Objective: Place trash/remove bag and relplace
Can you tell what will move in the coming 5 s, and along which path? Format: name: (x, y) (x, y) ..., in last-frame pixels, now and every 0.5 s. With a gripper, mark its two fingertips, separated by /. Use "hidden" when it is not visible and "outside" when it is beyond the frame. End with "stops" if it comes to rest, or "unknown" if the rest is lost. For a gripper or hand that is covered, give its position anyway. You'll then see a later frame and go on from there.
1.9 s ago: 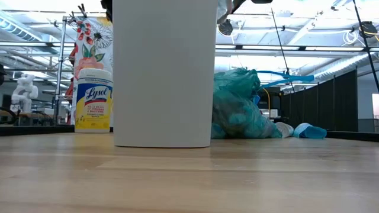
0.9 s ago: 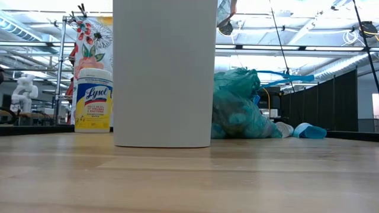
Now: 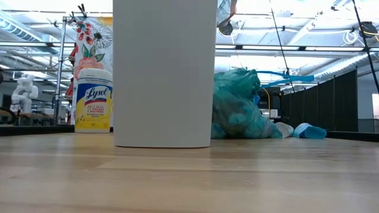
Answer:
translucent bin liner with red drawstring: (225, 11) (225, 11) (225, 11) (225, 10) (224, 8) (222, 2) (220, 1) (220, 1) hidden hidden hidden

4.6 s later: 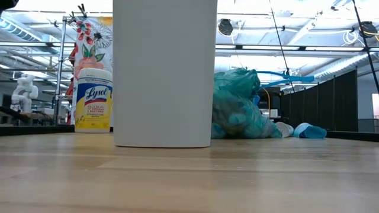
robot's right gripper: outside outside outside outside (315, 53)/(315, 53) (328, 59)/(328, 59) (328, 58)/(328, 58) (318, 57)/(318, 57) (307, 59)/(307, 59) stops

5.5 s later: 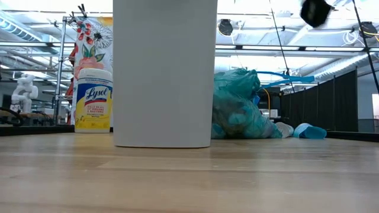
translucent bin liner with red drawstring: hidden hidden hidden hidden (218, 6) (221, 9) (223, 12) stops
robot's right gripper: outside outside outside (201, 25)/(201, 25) (202, 27)/(202, 27) (207, 35)/(207, 35) stops

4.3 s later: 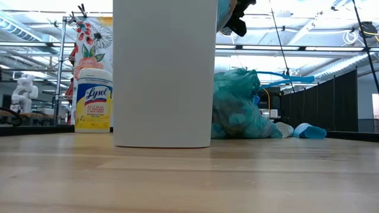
translucent bin liner with red drawstring: (224, 13) (224, 14) (224, 15) (225, 15) (229, 12) (230, 11) (229, 9) (227, 5) stops
robot's left gripper: outside outside (147, 8)/(147, 8) (140, 30)/(140, 30) (137, 33)/(137, 32) (133, 1)/(133, 1) outside outside outside outside outside
robot's right gripper: (206, 34)/(206, 34) (206, 34)/(206, 34) (209, 37)/(209, 37) (215, 42)/(215, 42) (221, 43)/(221, 43) (232, 25)/(232, 25) outside outside outside outside outside

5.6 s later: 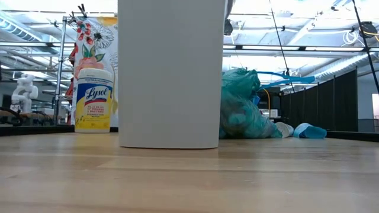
translucent bin liner with red drawstring: (229, 8) (234, 12) (237, 15) (236, 15) (234, 14) (231, 12) (230, 11) (232, 13) stops
robot's left gripper: outside outside outside (98, 18)/(98, 18) (104, 11)/(104, 11) (114, 21)/(114, 21) (105, 12)/(105, 12) outside outside outside outside

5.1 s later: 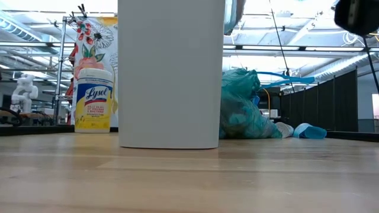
white trash bin: (171, 72) (171, 72) (171, 72) (171, 72) (171, 72) (171, 72) (171, 72) (171, 72) (172, 72) (160, 71) (151, 70)
robot's left gripper: outside outside (182, 5)/outside (179, 3)/(179, 3) (185, 1)/outside (179, 8)/outside (177, 5)/(177, 5) (139, 6)/(139, 6) (138, 24)/(138, 24) (139, 23)/(139, 23) (132, 18)/(132, 18)
robot's right gripper: outside outside outside outside outside outside outside outside outside (219, 16)/(219, 16) (211, 55)/(211, 55)

